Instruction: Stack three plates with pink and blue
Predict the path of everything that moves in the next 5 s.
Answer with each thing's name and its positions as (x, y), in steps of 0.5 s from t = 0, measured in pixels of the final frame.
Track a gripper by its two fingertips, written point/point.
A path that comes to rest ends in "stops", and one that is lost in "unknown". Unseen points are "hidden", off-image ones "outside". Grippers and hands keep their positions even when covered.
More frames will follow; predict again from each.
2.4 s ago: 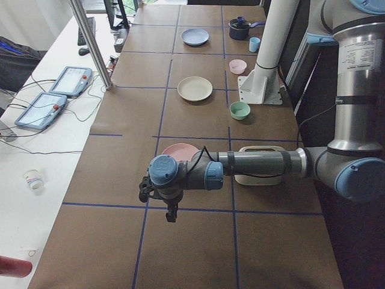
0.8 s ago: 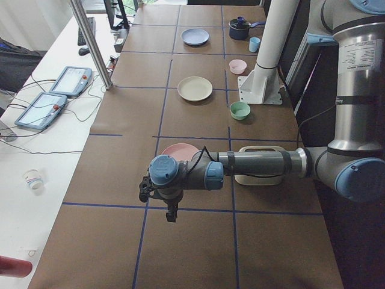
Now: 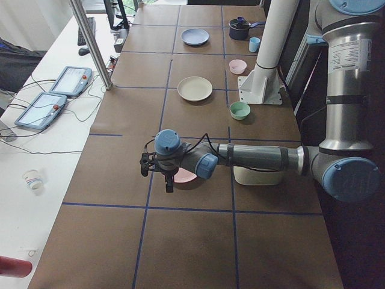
pink plate: (181, 163) (181, 163) (181, 163) (181, 163) (181, 163) (183, 159) (182, 145) (173, 113) (180, 96) (186, 88) (191, 88)
robot's left gripper: (171, 188)/(171, 169) (175, 190)/(174, 173) (179, 190)/(178, 173) (181, 189)/(180, 174) (184, 185)/(184, 182) (185, 176)/(185, 175) (182, 164)/(182, 163) (175, 130)/(175, 129) (185, 103)/(185, 102) (195, 96)/(195, 95) (201, 94)/(201, 93)
robot's right gripper: outside outside outside outside outside outside outside outside outside (188, 6)/(188, 2) (188, 16)/(189, 12)

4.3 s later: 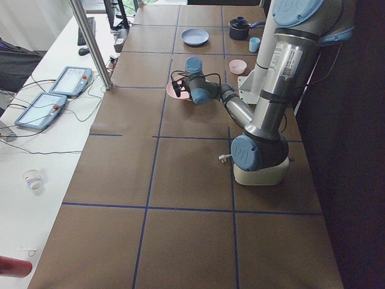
pink plate: (184, 88) (189, 88) (194, 88) stops
blue plate: (195, 37) (195, 37) (195, 37) (195, 37) (195, 37) (195, 37) (195, 37) (194, 38) (192, 38) (186, 38) (181, 39)
robot's left gripper: (191, 99)/(190, 98) (199, 94)/(199, 93) (202, 95)/(201, 94) (203, 97)/(199, 88) (200, 98)/(195, 86) (200, 97)/(195, 85) (200, 97)/(194, 85) (199, 97)/(193, 85) (192, 105)/(186, 93) (183, 122)/(179, 108) (179, 140)/(178, 124)
robot's right gripper: (189, 2)/outside (188, 11)/(188, 7) (189, 19)/(189, 15) (191, 23)/(191, 19) (194, 27)/(195, 22) (196, 31)/(196, 25) (197, 31)/(197, 28) (197, 30)/(197, 30) (193, 28)/(193, 28) (187, 24)/(187, 24) (184, 32)/(184, 32)

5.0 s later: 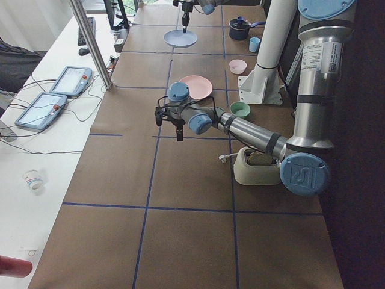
blue plate: (180, 38) (184, 55) (187, 72) (191, 79) (193, 82) (195, 86) stops
robot's left gripper: (180, 139)/(179, 123) (178, 154)/(179, 137) (178, 164)/(181, 147) (178, 169)/(180, 151) (179, 171)/(181, 153) (180, 178)/(182, 160) (181, 194)/(184, 174) (182, 208)/(186, 186) (179, 214)/(182, 192) (178, 215)/(180, 193) (175, 215)/(177, 193)
robot's right gripper: (184, 31)/(184, 31) (186, 52)/(186, 52) (192, 66)/(192, 66) (196, 70)/(196, 70) (198, 71)/(198, 71) (190, 64)/(193, 61) (182, 45)/(183, 40) (182, 24)/(180, 19) (184, 11)/(182, 6) (186, 6)/(185, 1) (188, 4)/outside

